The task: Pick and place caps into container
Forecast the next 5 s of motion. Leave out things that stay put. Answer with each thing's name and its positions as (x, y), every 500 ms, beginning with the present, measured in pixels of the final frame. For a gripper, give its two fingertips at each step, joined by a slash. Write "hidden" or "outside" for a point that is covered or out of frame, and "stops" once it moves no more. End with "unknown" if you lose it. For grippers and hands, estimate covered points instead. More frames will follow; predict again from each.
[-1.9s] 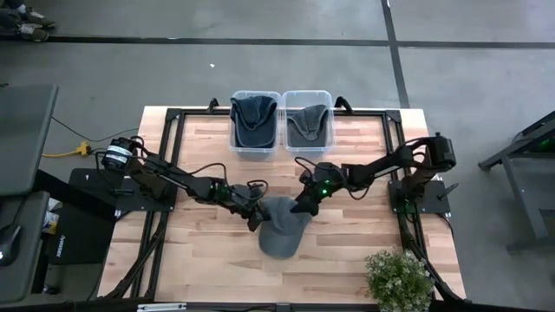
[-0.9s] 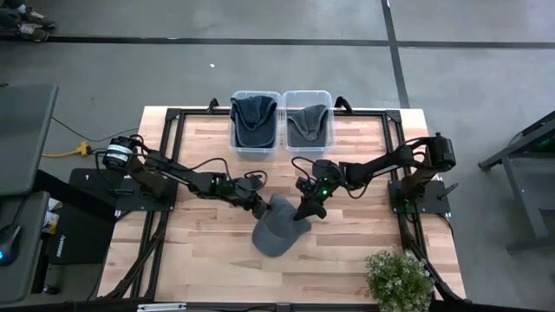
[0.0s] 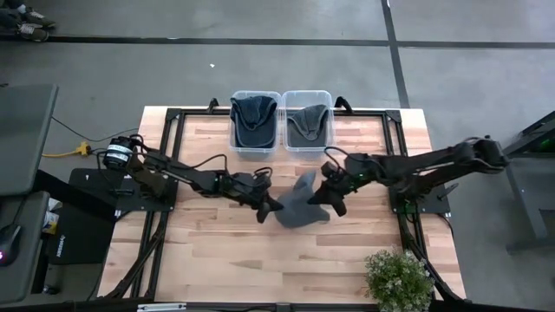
gray baseball cap: (300, 205) (312, 192) (318, 170) (326, 145) (334, 120) (321, 118) (317, 116) (322, 115) stops
robot's left gripper: (282, 209)/(282, 209) (296, 197)/(296, 197) (300, 156)/(300, 157) (299, 134)/(301, 147) (301, 123)/(302, 138) (299, 120)/(299, 134) (295, 117)/(297, 129) (296, 112)/(298, 120) (298, 115)/(298, 115) stops
robot's right gripper: (307, 204)/(307, 204) (320, 192)/(320, 192) (333, 163)/(333, 163) (353, 129)/(353, 129) (349, 112)/(349, 112) (330, 109)/(330, 109) (324, 111)/(324, 111) (325, 109)/(325, 109) (324, 109)/(324, 109) (324, 112)/(324, 110) (327, 118)/(324, 112)

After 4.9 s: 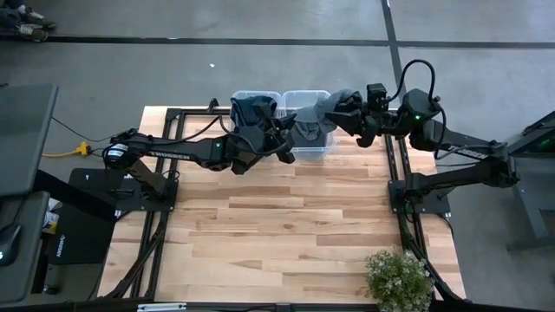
gray baseball cap: (324, 114) (327, 104) (330, 94) (327, 80) (313, 78) (311, 94) (311, 105) (309, 109) (308, 111) (307, 117) (307, 123)
robot's left gripper: (296, 115)/(296, 115) (293, 112)/(293, 112) (290, 107)/(291, 108) (289, 100)/(289, 100) (291, 96)/(292, 96) (297, 114)/(297, 114) (293, 122)/(293, 122) (291, 123)/(291, 123) (289, 124)/(290, 124) (289, 125)/(293, 124) (293, 116)/(299, 115)
robot's right gripper: (327, 115)/(324, 109) (332, 126)/(327, 119) (360, 137)/(351, 129) (402, 149)/(388, 137) (415, 153)/(401, 139) (421, 159)/(407, 145) (425, 165)/(410, 151) (428, 169)/(413, 156) stops

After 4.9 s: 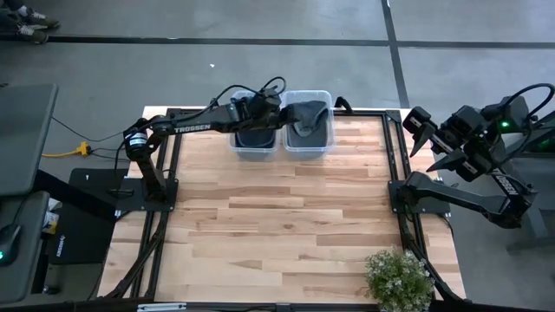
robot's left gripper: (292, 118)/(299, 116) (296, 116)/(297, 116) (274, 117)/(274, 117) (236, 138)/(236, 138) (216, 147)/(216, 147) (213, 150)/(213, 150) (213, 149)/(213, 149) (214, 151)/(214, 151) (216, 154)/(216, 154) stops
robot's right gripper: (427, 170)/(412, 156) (415, 164)/(401, 151) (391, 142)/(384, 131) (391, 139)/(389, 131) (398, 135)/(395, 129) (381, 139)/(378, 134) (371, 148)/(369, 143) (356, 162)/(354, 158) (345, 183)/(344, 180) stops

